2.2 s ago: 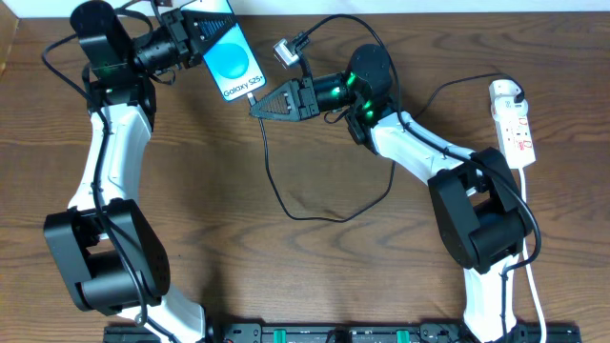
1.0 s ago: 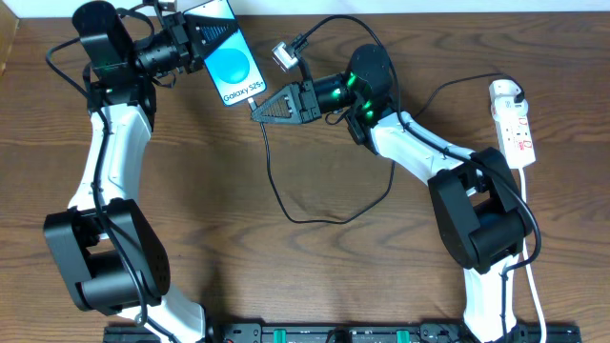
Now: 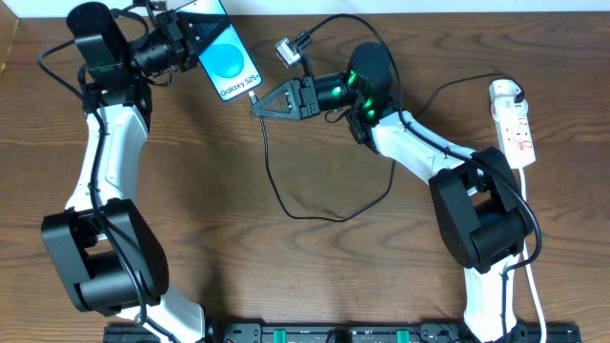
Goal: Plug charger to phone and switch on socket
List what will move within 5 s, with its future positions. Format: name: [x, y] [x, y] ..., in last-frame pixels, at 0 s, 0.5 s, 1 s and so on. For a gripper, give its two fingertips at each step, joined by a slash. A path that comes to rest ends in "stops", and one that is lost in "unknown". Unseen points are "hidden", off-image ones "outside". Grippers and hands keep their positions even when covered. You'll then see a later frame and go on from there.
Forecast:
robot's left gripper: [227, 21]/[227, 20] [227, 21]/[227, 20] [228, 24]/[228, 23] [230, 26]/[230, 25] [231, 28]/[231, 27] [231, 28]/[231, 27] [231, 28]/[231, 28] [231, 28]/[231, 28] [234, 28]/[234, 27] stops
robot's right gripper: [255, 110]/[255, 110] [253, 112]/[253, 112] [247, 119]/[247, 119] stops

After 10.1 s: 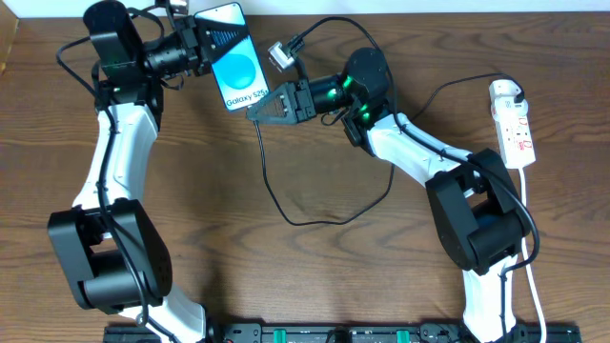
blue-screen Galaxy phone: [233, 56] [214, 58] [195, 60] [216, 82] [263, 118] [308, 157] [331, 178] [333, 182] stops
black charger cable plug: [252, 111] [235, 114] [218, 117] [236, 137] [276, 168] [313, 203] [332, 222] stops
robot's left gripper: [247, 32]/[248, 32] [216, 33]/[216, 32] [199, 35]/[199, 35] [204, 37]/[204, 36] [269, 87]/[270, 87] [323, 145]/[324, 145] [343, 165]/[344, 165] [341, 170]/[343, 170] [338, 170]/[345, 169] [331, 173]/[344, 171] [326, 172]/[343, 169]
robot's right gripper: [251, 113]/[251, 115] [257, 119]/[254, 121] [264, 138]/[279, 154] [358, 117]/[396, 134] [443, 98]/[492, 122] [447, 106]/[497, 130] [445, 115]/[492, 137] stops

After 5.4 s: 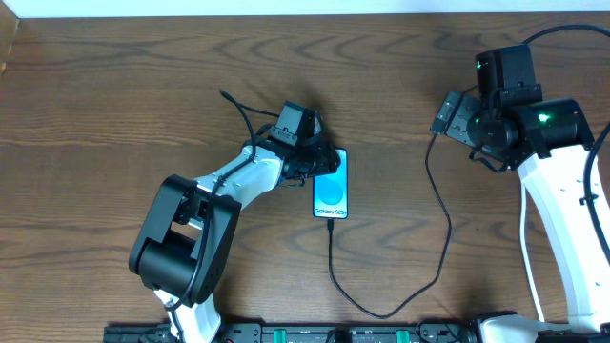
robot's left gripper: [316, 166]/[337, 162] [299, 158]/[332, 152] [234, 138]/[271, 131] [182, 133]/[230, 128] [182, 141]/[229, 136] stops
robot's right gripper: [443, 119]/[492, 140] [443, 119]/[492, 141] [442, 123]/[491, 145] [441, 129]/[490, 150] [440, 128]/[490, 150] [440, 128]/[490, 150] [441, 128]/[490, 150] [463, 121]/[513, 142] [531, 121]/[574, 145] [535, 91]/[570, 109] [525, 85]/[561, 97]

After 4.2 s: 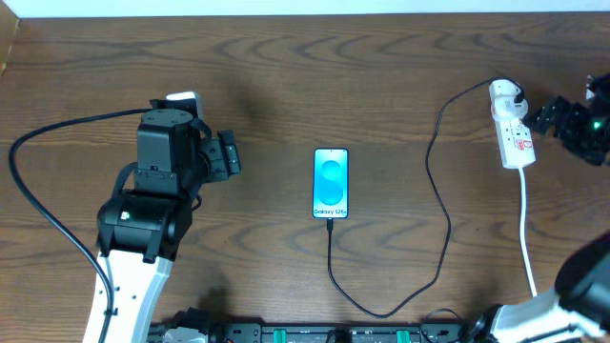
robot's right gripper: [526, 118]/[563, 140] [533, 89]/[567, 107] [514, 84]/[550, 93] [506, 97]/[542, 106] [496, 113]/[530, 121] [496, 109]/[531, 117] [489, 109]/[525, 115] [488, 110]/[524, 116] [488, 112]/[524, 117] [487, 110]/[523, 116] [489, 115]/[525, 122]

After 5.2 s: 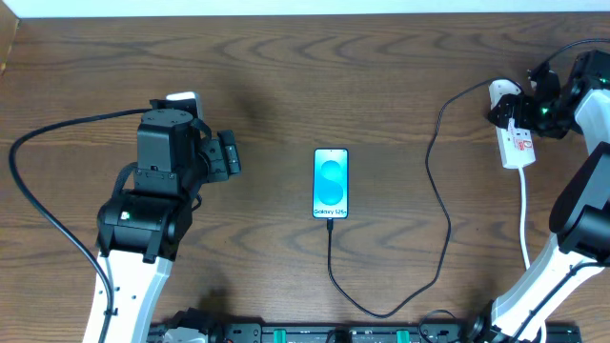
robot's left gripper: [182, 141]/[230, 136] [182, 141]/[230, 136] [182, 141]/[229, 136] [182, 141]/[230, 136] [182, 141]/[230, 136] [182, 141]/[230, 136] [182, 141]/[230, 136] [182, 141]/[230, 136] [182, 141]/[230, 136] [182, 141]/[230, 136] [172, 162]/[222, 157]
robot's right gripper: [491, 116]/[528, 124] [487, 113]/[523, 120] [489, 113]/[525, 120] [489, 114]/[526, 121] [487, 111]/[523, 118] [486, 113]/[520, 122] [482, 115]/[515, 125] [513, 101]/[558, 113] [514, 105]/[560, 120] stops

